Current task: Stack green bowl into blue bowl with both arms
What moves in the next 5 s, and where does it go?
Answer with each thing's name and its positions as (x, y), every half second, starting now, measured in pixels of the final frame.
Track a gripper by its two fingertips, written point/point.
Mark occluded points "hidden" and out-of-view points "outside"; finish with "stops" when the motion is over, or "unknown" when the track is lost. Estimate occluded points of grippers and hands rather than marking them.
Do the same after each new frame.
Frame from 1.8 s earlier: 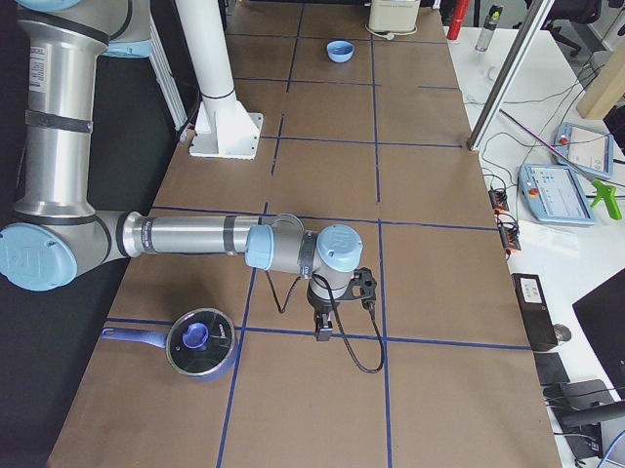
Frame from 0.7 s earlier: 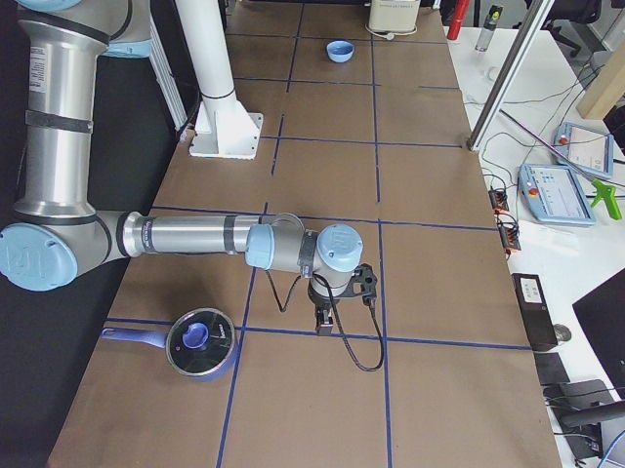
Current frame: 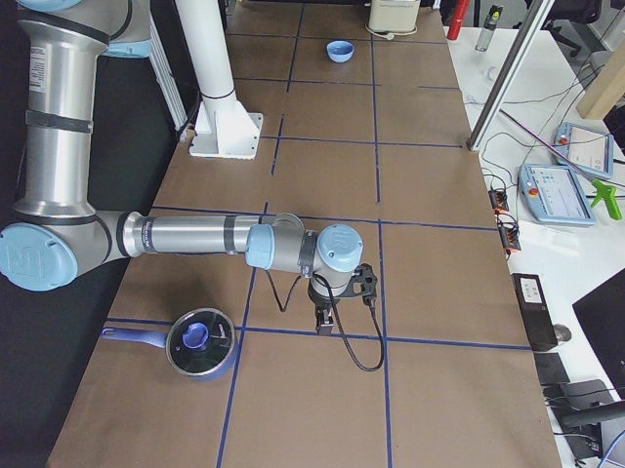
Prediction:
blue bowl: (340, 52) (340, 52) (340, 52) (342, 53) (347, 66) (354, 83) (354, 102) (346, 123) (341, 133) stops
robot's left gripper: outside/(351, 5) (351, 28)/(349, 35) (347, 41)/(346, 48) (346, 47)/(346, 48) (351, 47)/(351, 48) (358, 73)/(358, 73) (343, 114)/(343, 114) (339, 123)/(339, 124) (337, 119)/(340, 125) (342, 83)/(343, 94) (356, 23)/(351, 33)
robot's right gripper: (317, 293)/(320, 327) (317, 294)/(320, 327) (316, 294)/(319, 328) (316, 295)/(319, 329) (316, 294)/(319, 328) (316, 294)/(319, 328) (316, 294)/(319, 328) (316, 295)/(319, 329) (318, 293)/(321, 327) (331, 285)/(337, 318) (345, 267)/(347, 298)

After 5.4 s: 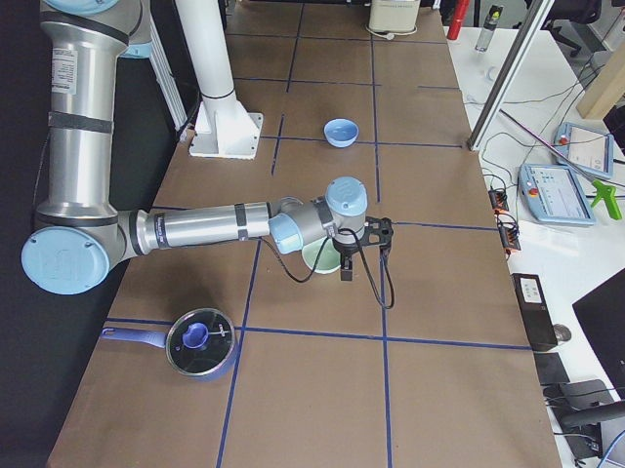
green bowl: (324, 254) (324, 254) (324, 254) (324, 253) (325, 249) (326, 245) (329, 220) (335, 172) (342, 124) stops
robot's right gripper: (348, 236)/(346, 265) (341, 226)/(339, 254) (332, 236)/(329, 262) (323, 260)/(319, 286) (325, 267)/(324, 280) (326, 260)/(326, 261) (349, 195)/(348, 196) (345, 142)/(345, 143) (333, 135)/(333, 135) stops

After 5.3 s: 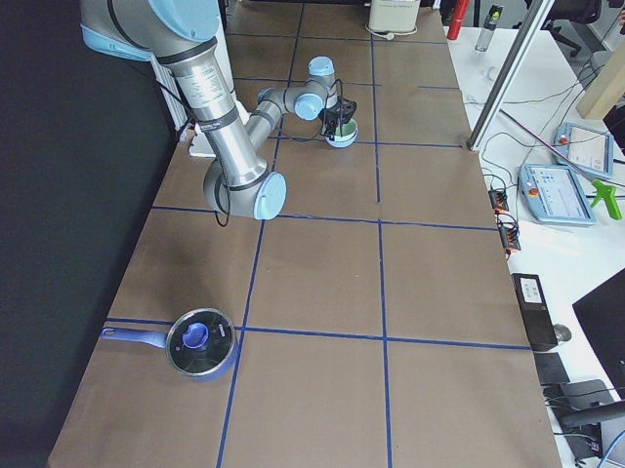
robot's right gripper: (333, 140)/(333, 141) (333, 141)/(332, 142) (334, 138)/(330, 144) (355, 133)/(348, 149) (377, 178)/(381, 199) (340, 265)/(351, 295) (302, 304)/(306, 340) (306, 304)/(307, 340) stops

